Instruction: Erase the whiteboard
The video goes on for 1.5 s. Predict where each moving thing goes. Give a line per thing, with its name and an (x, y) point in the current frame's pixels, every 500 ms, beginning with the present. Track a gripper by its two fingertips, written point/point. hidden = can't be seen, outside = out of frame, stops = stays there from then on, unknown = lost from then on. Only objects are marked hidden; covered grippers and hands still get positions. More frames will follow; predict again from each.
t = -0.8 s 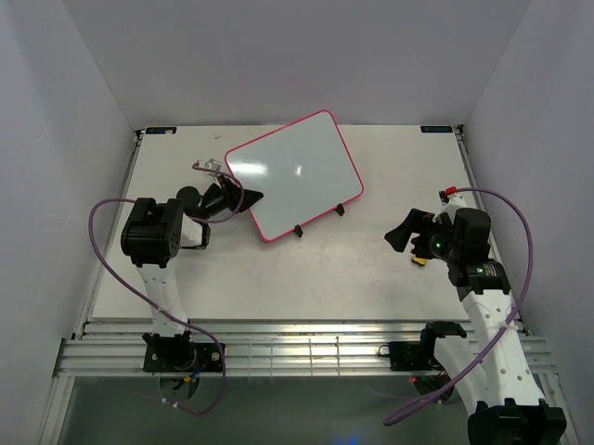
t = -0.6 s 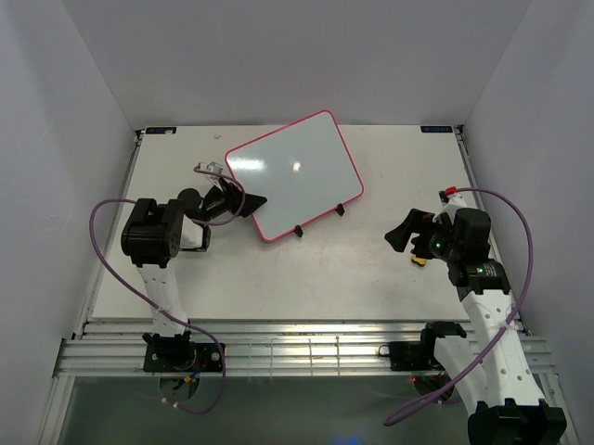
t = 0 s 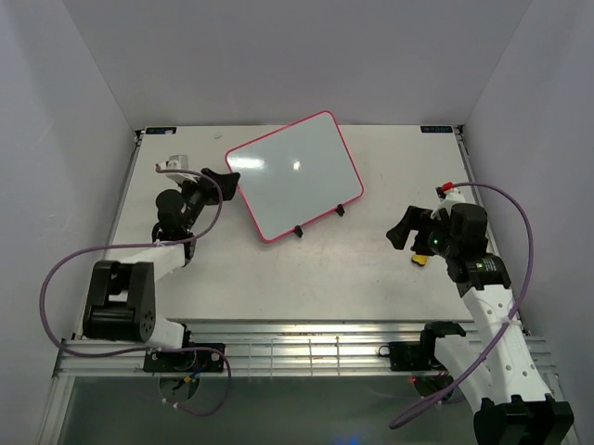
robot's left gripper: (217, 175)/(237, 172) (165, 175)/(194, 164) (153, 219)/(189, 216) (144, 229)/(181, 222)
robot's right gripper: (388, 232)/(415, 235) (398, 220)/(429, 223) (418, 217)/(453, 218) (425, 234)/(461, 236)

